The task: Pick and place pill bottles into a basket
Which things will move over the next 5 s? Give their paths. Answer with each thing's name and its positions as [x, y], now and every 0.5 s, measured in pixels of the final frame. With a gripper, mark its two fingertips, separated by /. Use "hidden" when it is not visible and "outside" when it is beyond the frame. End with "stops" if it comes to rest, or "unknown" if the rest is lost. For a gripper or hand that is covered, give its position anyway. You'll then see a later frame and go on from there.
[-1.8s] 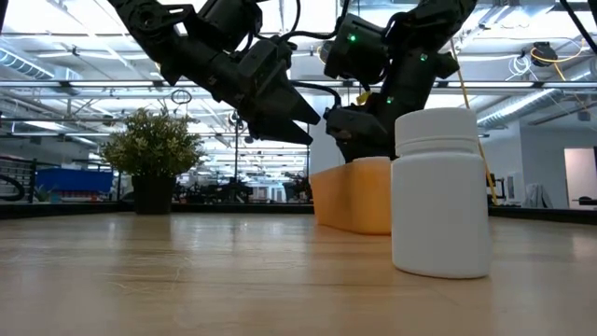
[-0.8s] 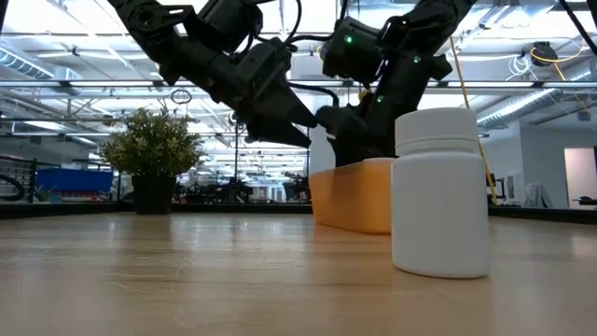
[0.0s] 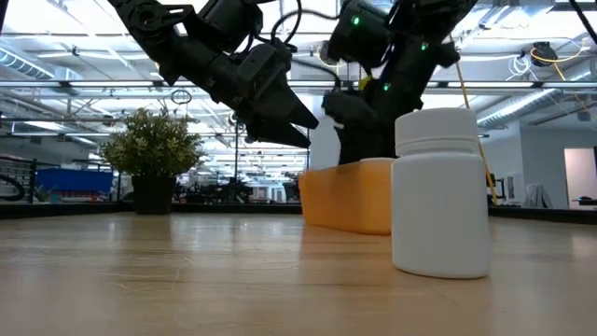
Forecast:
white pill bottle: hidden [327, 129] [322, 123] [311, 89] [300, 44] [297, 24] [297, 21] [315, 46] [346, 88] [377, 130] hidden
robot's left gripper: [311, 144]/[317, 126] [316, 137]/[319, 108] [318, 128]/[320, 109] [314, 112]/[314, 96] [296, 42]/[294, 22] [298, 34]/[297, 15] [298, 34]/[297, 15] [286, 78]/[291, 45] [270, 100]/[279, 82] [268, 103]/[276, 85] [268, 103]/[276, 87]
robot's right gripper: [339, 190]/[351, 194] [346, 148]/[352, 153] [330, 131]/[335, 137] [328, 126]/[339, 141] [301, 73]/[310, 97] [315, 10]/[315, 45] [315, 6]/[314, 27] [320, 39]/[321, 58] [356, 75]/[361, 87] [379, 118]/[383, 126] [381, 163]/[384, 168]

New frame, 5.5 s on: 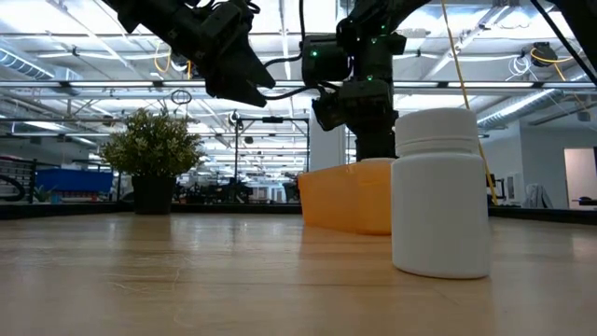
white pill bottle: [440, 193] [440, 193] [440, 193] [440, 193] [440, 193] [444, 193] [443, 193] [442, 193] [416, 162] [371, 111] [343, 100]
robot's left gripper: [267, 104]/[274, 87] [266, 105]/[274, 88] [266, 106]/[274, 89] [265, 107]/[274, 89] [265, 107]/[274, 89] [264, 108]/[273, 90] [264, 108]/[273, 90] [265, 112]/[275, 94] [269, 130]/[280, 116] [280, 111]/[288, 93] [214, 112]/[203, 93]
robot's right gripper: [375, 179]/[379, 185] [387, 165]/[389, 172] [387, 84]/[384, 106] outside/[396, 4] [446, 16]/[387, 66] [474, 72]/[405, 113] [481, 106]/[410, 134] [457, 109]/[386, 138] [442, 123]/[396, 146] [363, 55]/[340, 79] [337, 66]/[333, 74]

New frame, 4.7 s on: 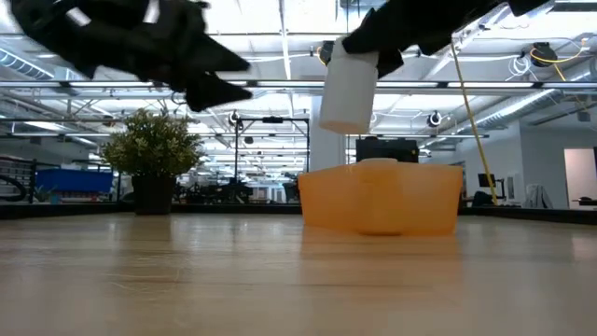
white pill bottle: [350, 87] [341, 111] [342, 133] [343, 156] [346, 171] [352, 177] hidden hidden hidden hidden hidden
robot's left gripper: [255, 97]/[253, 72] [191, 122]/[172, 100] [165, 112]/[147, 90] [149, 100]/[126, 75] [155, 105]/[130, 81] [156, 108]/[133, 85] [156, 108]/[133, 86] [156, 109]/[133, 86] [159, 100]/[139, 79] stops
robot's right gripper: [345, 40]/[333, 57] [331, 84]/[330, 90] [332, 111]/[332, 115] [326, 130]/[328, 132] [339, 156]/[341, 159] [337, 154]/[341, 158] [328, 140]/[333, 147] [360, 100]/[362, 109] [429, 56]/[424, 71] [470, 79]/[461, 93] [472, 97]/[463, 108]

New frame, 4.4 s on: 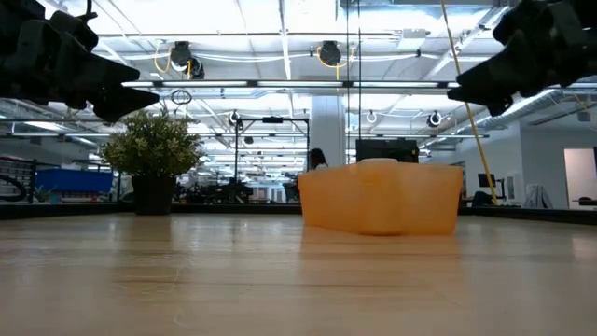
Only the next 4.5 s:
robot's right gripper: [461, 77]/[452, 91] [477, 86]/[467, 98] [468, 85]/[460, 95] [468, 72]/[460, 85] stops

